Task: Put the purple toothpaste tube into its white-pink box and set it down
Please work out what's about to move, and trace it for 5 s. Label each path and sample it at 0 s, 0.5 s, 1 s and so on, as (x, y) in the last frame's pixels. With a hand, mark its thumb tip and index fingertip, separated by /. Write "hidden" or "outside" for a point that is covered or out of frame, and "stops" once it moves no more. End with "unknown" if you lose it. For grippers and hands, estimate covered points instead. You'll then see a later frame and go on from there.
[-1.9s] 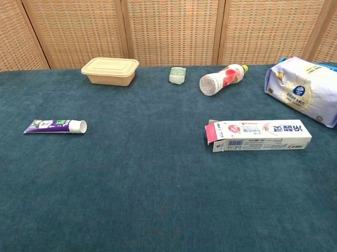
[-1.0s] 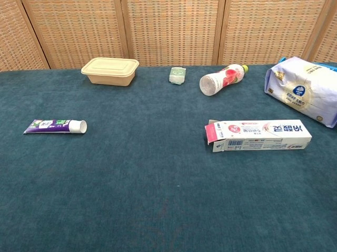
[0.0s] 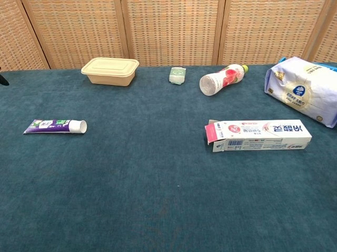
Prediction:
purple toothpaste tube: (56, 127) (56, 127) (56, 127) (56, 127) (56, 127) (56, 127) (58, 127) (61, 116) (65, 100) (64, 83) (63, 78)
left robot hand: (0, 121)/(8, 85) (1, 124)/(19, 89) (9, 128)/(24, 99) (22, 133)/(35, 107) (31, 132)/(44, 111) (37, 135)/(48, 116) (43, 135)/(50, 120) (49, 122)/(51, 109) (53, 104)/(55, 92) (49, 87)/(52, 74) (48, 81)/(51, 68)
right robot hand: outside outside outside outside outside outside outside outside (336, 176)/(331, 109) (317, 182)/(287, 110) (286, 191)/(247, 127)

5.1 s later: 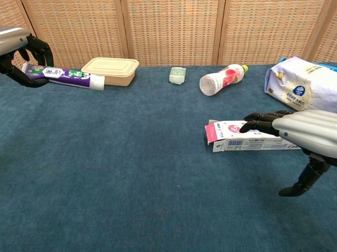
purple toothpaste tube: (63, 77) (62, 78) (63, 81) (62, 80) (64, 80) (66, 80) (70, 80) (85, 82) (110, 85) (120, 88) (136, 87)
white-pink toothpaste box: (259, 135) (259, 135) (259, 135) (259, 135) (266, 139) (268, 135) (262, 127) (254, 118) (245, 111) (237, 107) (229, 106)
left robot hand: (48, 81)/(51, 68) (48, 81)/(51, 68) (49, 84)/(52, 72) (47, 83)/(50, 70) (50, 83)/(53, 70) (52, 83)/(54, 71) (54, 83)/(57, 70) (68, 86)/(71, 72) (91, 90)/(94, 76) (101, 91)/(104, 77) (117, 90)/(121, 76)
right robot hand: (280, 193)/(240, 131) (254, 167)/(228, 114) (249, 153)/(230, 109) (257, 152)/(243, 115) (263, 149)/(259, 124) (264, 145)/(262, 121) (259, 137)/(258, 112) (253, 128)/(253, 102) (243, 121)/(244, 95) (236, 117)/(238, 90) (228, 118)/(229, 92)

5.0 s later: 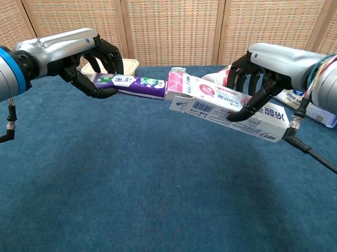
purple toothpaste tube: (136, 87) (141, 82) (145, 90) (159, 96) (165, 98) (166, 92) (175, 64) hidden hidden hidden hidden
white-pink toothpaste box: (229, 106) (231, 113) (228, 112) (219, 112) (215, 112) (217, 107) (222, 89) (233, 71) (246, 81) (274, 122) (287, 152)
left robot hand: (117, 90)/(121, 76) (122, 85)/(125, 70) (126, 93)/(130, 79) (140, 100)/(144, 85) (147, 105)/(153, 83) (139, 104)/(152, 66) (121, 86)/(133, 42) (115, 67)/(126, 19) (110, 66)/(122, 17) (87, 81)/(100, 35) (61, 100)/(75, 55)
right robot hand: (228, 118)/(229, 92) (226, 124)/(228, 97) (225, 124)/(226, 97) (218, 125)/(220, 98) (214, 125)/(216, 97) (215, 118)/(219, 92) (219, 97)/(227, 75) (231, 72)/(239, 62) (244, 87)/(249, 69) (274, 133)/(270, 106) (292, 162)/(281, 131)

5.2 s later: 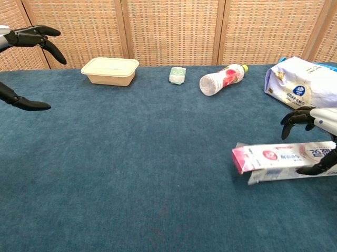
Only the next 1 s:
left robot hand: (51, 107)/(66, 64) (16, 128)/(39, 75) (0, 152)/(3, 99)
right robot hand: (297, 171)/(283, 139) (318, 170)/(292, 109) outside

